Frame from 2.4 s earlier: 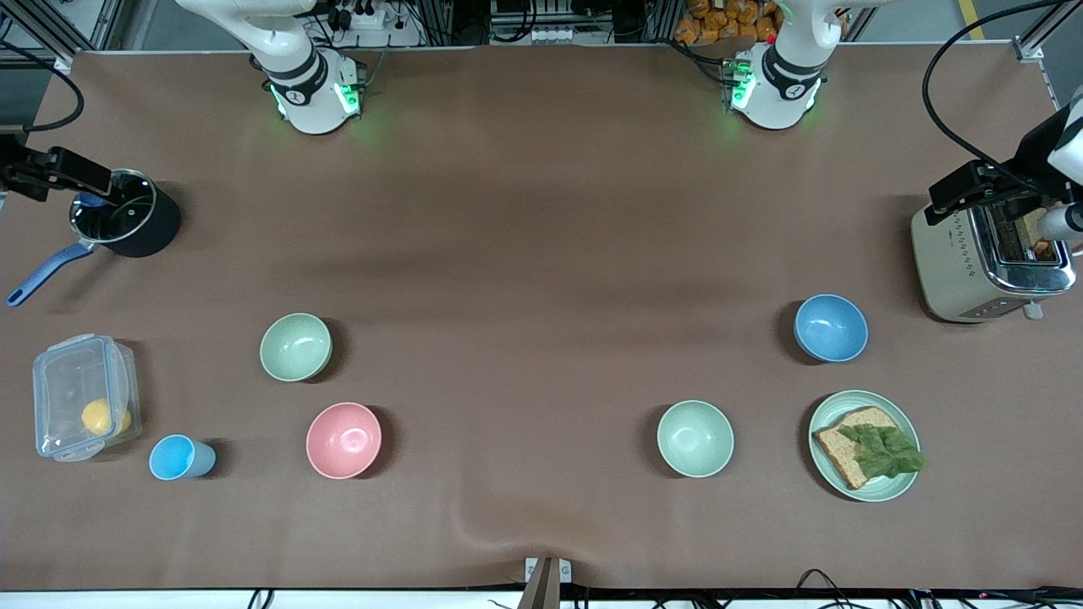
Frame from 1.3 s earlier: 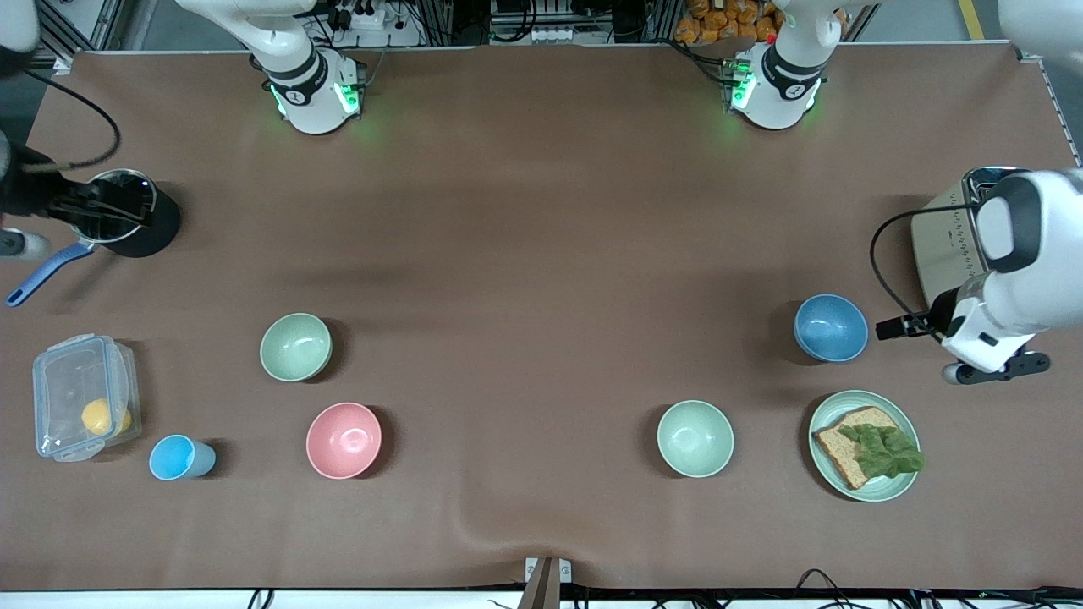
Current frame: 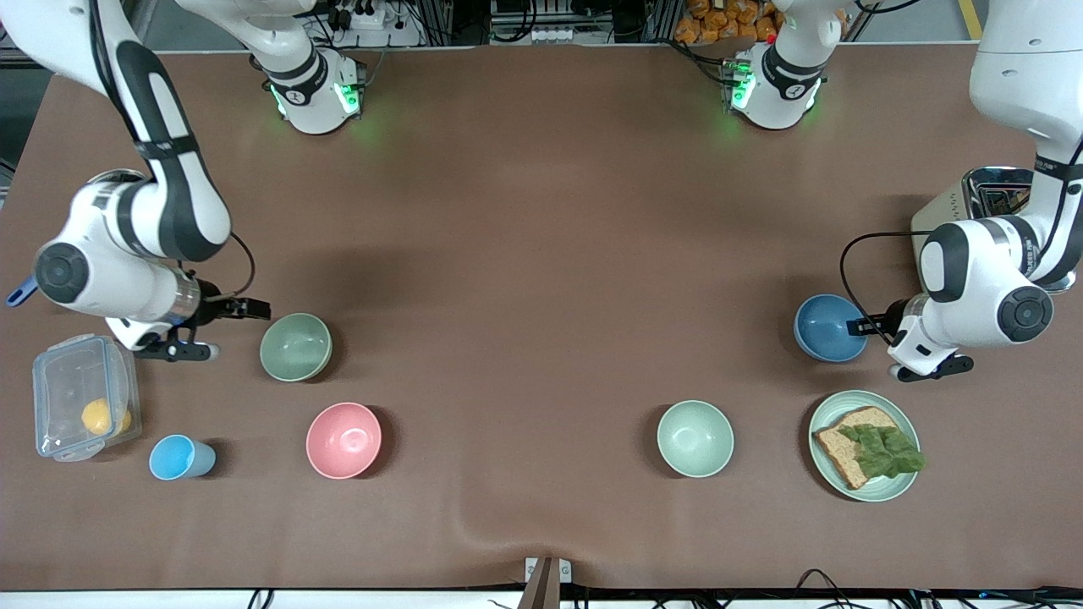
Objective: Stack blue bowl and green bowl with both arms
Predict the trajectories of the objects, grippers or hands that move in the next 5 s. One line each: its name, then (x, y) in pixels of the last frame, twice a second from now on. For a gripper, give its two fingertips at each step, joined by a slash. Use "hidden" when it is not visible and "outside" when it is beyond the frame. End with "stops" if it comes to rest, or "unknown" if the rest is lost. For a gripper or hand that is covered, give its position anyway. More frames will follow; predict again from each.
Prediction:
green bowl: (294, 347) (294, 347) (294, 347) (294, 347) (308, 341) (385, 332) (481, 335) (558, 338) (595, 340) stops
blue bowl: (831, 328) (829, 333) (828, 338) (833, 336) (839, 326) (836, 328) (817, 332) (787, 335) (738, 337) (670, 339) (629, 343)
robot's left gripper: (850, 328)/(878, 322) (854, 326)/(864, 324) (859, 334)/(861, 333) (867, 335)/(870, 335) (877, 325)/(880, 325) (873, 327)/(876, 327) (857, 330)/(860, 330) (809, 331)/(812, 331) (779, 333)/(781, 332) (696, 327)/(698, 326) (659, 330)/(662, 329)
robot's right gripper: (221, 313)/(266, 314) (247, 330)/(290, 331) (255, 331)/(296, 332) (267, 339)/(294, 340) (282, 340)/(288, 340) (351, 325)/(356, 326) (469, 315)/(473, 317) (553, 318)/(556, 321) (564, 315)/(584, 334) (532, 327)/(553, 363) (519, 336)/(532, 376)

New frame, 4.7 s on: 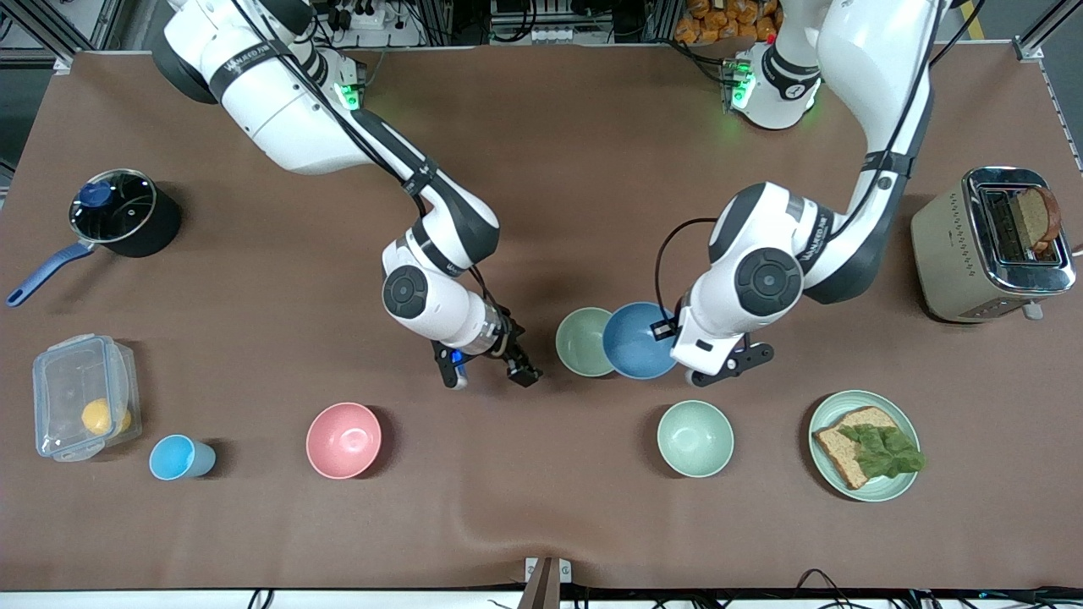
blue bowl: (641, 340) (615, 343) (596, 342) stops
robot's left gripper: (673, 328)/(676, 327) (642, 331)/(644, 330) (631, 330)/(633, 329) (620, 331)/(623, 330) (619, 332)/(621, 331) (612, 329)/(619, 327) (602, 346)/(638, 332) (703, 342)/(756, 322) (839, 306)/(903, 293) (889, 259)/(960, 252) (925, 233)/(999, 228)
robot's right gripper: (522, 335)/(538, 374) (527, 330)/(540, 369) (527, 333)/(540, 373) (527, 333)/(540, 373) (527, 333)/(540, 373) (527, 333)/(540, 373) (529, 332)/(542, 371) (529, 332)/(542, 371) (507, 340)/(528, 376) (405, 344)/(444, 369) (244, 315)/(296, 321)

